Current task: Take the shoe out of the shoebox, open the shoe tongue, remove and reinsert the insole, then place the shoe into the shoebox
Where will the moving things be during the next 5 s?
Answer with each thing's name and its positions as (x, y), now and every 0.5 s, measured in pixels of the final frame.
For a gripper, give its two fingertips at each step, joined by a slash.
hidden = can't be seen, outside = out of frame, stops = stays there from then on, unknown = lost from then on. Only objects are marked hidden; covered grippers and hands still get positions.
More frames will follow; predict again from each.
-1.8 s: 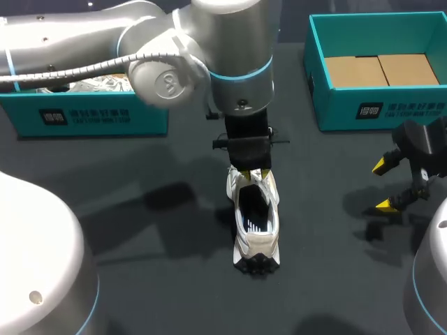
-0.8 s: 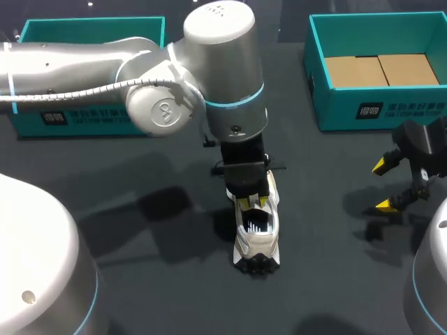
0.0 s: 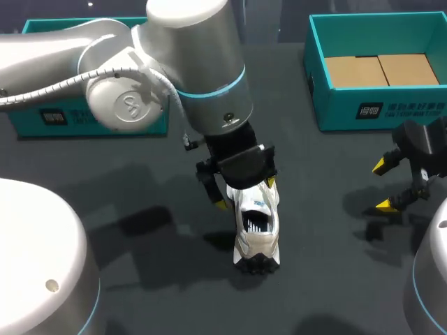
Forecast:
beige sneaker: (254, 211) (254, 211) (254, 211) (254, 211) (254, 211) (254, 211) (254, 211) (255, 209) (257, 199) (244, 169) (220, 123)
robot's left gripper: (265, 188)/(227, 206) (264, 190)/(233, 219) (259, 195)/(246, 232) (262, 204)/(258, 243) (262, 224)/(261, 263) (262, 234)/(262, 271) (260, 243)/(261, 272) (259, 249)/(259, 268) (259, 256)/(259, 263) (248, 224)/(248, 231) (220, 175)/(220, 181)

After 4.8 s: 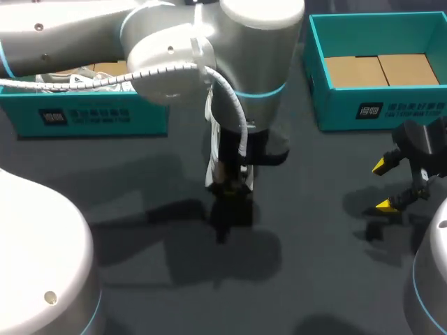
beige sneaker: (230, 135) (203, 106) (168, 75) (111, 38) (91, 32) (58, 12) (45, 4) (39, 3) (44, 2) (54, 2) (61, 3)
robot's left gripper: (230, 188)/(230, 194) (214, 172)/(214, 178) (162, 120)/(161, 125) (101, 74)/(100, 79) (77, 64)/(76, 69) (30, 32)/(28, 36) (28, 23)/(27, 26) (15, 14)/(12, 18) (8, 16)/(3, 19) outside (1, 6)/outside

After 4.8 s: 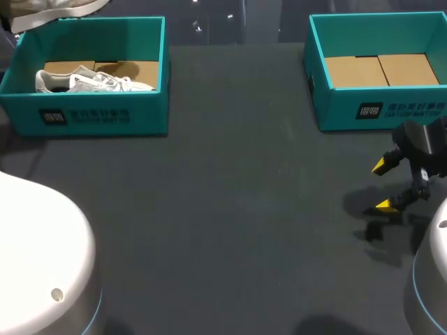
beige sneaker: (59, 2) (64, 4) (72, 21) (81, 32) (90, 44) (97, 51) (103, 56) (104, 58) stops
robot's left gripper: outside (1, 8)/outside (13, 22)/(6, 21) (18, 28)/(12, 27) (35, 42)/(29, 41) (45, 46)/(39, 45) (52, 51)/(47, 50) (54, 57)/(48, 56) (58, 61)/(45, 59) (64, 40)/(33, 38) (55, 36)/(20, 36)

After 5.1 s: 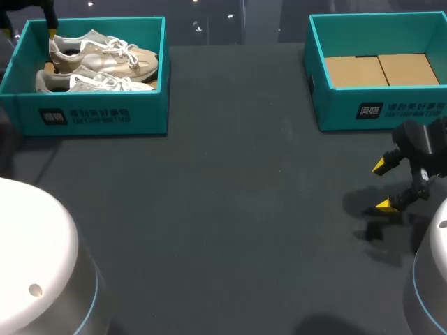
white sneaker with black logo: (94, 91) (94, 91) (94, 91) (94, 91) (94, 91) (92, 88) (90, 84) (88, 78) (85, 58) (82, 39) (81, 30)
robot's left gripper: (50, 39)/(14, 38) (44, 47)/(6, 47) (51, 67)/(14, 67) (56, 82)/(21, 81) (58, 91)/(25, 90) (54, 97)/(30, 96) (42, 98)/(35, 97) (32, 82)/(26, 82) (20, 53)/(15, 53) (12, 33)/(7, 32) (14, 29)/(8, 29)

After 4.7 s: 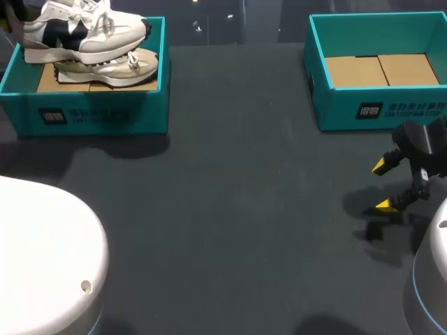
white sneaker with black logo: (80, 31) (81, 30) (116, 66) (153, 111) (175, 136) (210, 169) (238, 200) (245, 217) (247, 226) stops
robot's left gripper: (15, 33)/(9, 32) (14, 30)/(8, 29) (48, 67)/(42, 66) (85, 114)/(79, 114) (94, 122)/(89, 122) (138, 156)/(133, 156) (171, 183)/(166, 182) (178, 198)/(173, 198) (179, 207)/(175, 207) (194, 202)/(174, 202) (192, 171)/(150, 178)

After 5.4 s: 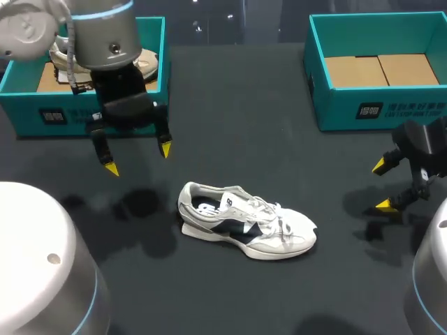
robot's left gripper: (160, 158)/(118, 174) (140, 160)/(106, 185) (132, 157)/(110, 189) (122, 171)/(108, 203) (119, 183)/(107, 214) (117, 184)/(109, 215) (124, 183)/(115, 213) (144, 184)/(133, 214) (163, 184)/(150, 215) (182, 189)/(169, 219) (195, 193)/(180, 222)

